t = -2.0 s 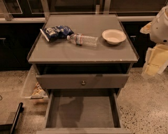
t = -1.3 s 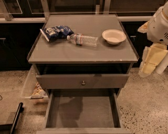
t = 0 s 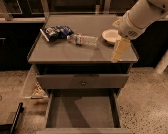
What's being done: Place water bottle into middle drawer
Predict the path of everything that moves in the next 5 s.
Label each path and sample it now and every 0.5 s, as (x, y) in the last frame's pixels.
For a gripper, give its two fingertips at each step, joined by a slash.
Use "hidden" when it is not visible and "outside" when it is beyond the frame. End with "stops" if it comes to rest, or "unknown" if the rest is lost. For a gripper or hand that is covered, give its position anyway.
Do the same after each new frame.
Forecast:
robot gripper with yellow fingers: (114, 61)/(113, 24) (104, 55)/(107, 21) (96, 50)/(101, 18) (90, 48)/(95, 18) (86, 47)/(91, 19) (83, 48)/(88, 22) (82, 49)/(86, 26) (81, 49)/(85, 29) (80, 46)/(82, 34) (80, 45)/(82, 35) (81, 43)/(82, 35)

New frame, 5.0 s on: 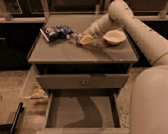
clear plastic water bottle: (83, 40) (82, 41) (84, 40) (89, 49) (94, 59) (98, 67) (100, 74) (96, 85) (94, 92) (94, 96) (94, 96)
robot gripper with yellow fingers: (81, 43)/(82, 35) (81, 45)/(81, 35) (82, 44)/(83, 34) (88, 54)/(88, 43) (93, 65)/(94, 51) (98, 74)/(98, 60) (100, 81)/(101, 67) (96, 91)/(98, 79) (94, 98)/(96, 87) (94, 102)/(96, 92) (94, 102)/(96, 92)

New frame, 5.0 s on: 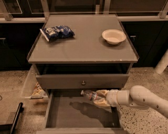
clear plastic water bottle: (94, 96) (93, 102) (92, 105) (91, 105) (88, 105) (88, 105) (87, 106) (88, 108) stops
robot gripper with yellow fingers: (94, 102)/(96, 92) (93, 107)/(95, 98) (92, 110)/(94, 101) (90, 110)/(92, 101) (87, 110)/(90, 101) (87, 110)/(89, 101) (87, 111)/(88, 101) (88, 118)/(92, 96) (88, 121)/(93, 95) (92, 121)/(98, 93) (96, 120)/(102, 92)

